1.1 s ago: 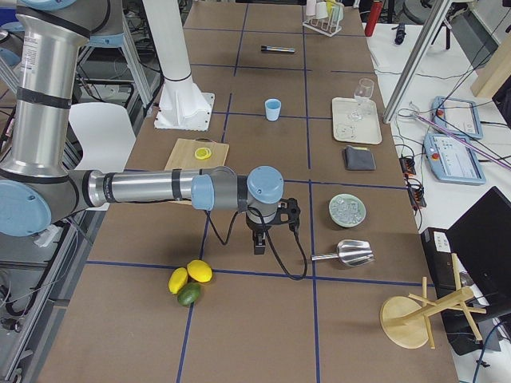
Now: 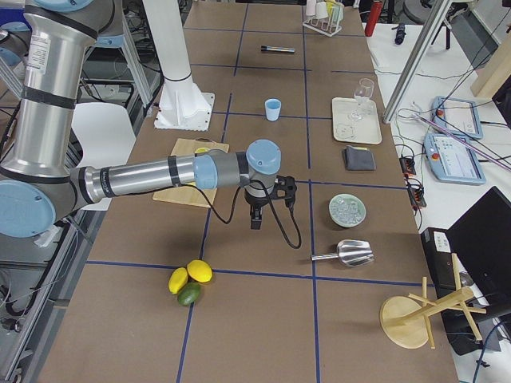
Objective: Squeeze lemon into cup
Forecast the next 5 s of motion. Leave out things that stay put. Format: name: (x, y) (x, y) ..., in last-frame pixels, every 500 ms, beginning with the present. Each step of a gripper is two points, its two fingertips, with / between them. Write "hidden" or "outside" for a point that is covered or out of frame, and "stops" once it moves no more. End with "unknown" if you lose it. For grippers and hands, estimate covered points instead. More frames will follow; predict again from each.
black robot gripper: (253, 229)/(259, 229) (242, 198)/(247, 198) (230, 173)/(234, 173) (218, 161)/(222, 162) (206, 149)/(210, 151) (201, 149)/(205, 151) (200, 154)/(204, 156) (198, 157)/(202, 159) (195, 158)/(199, 159) (196, 156)/(199, 158) (197, 154)/(200, 156)

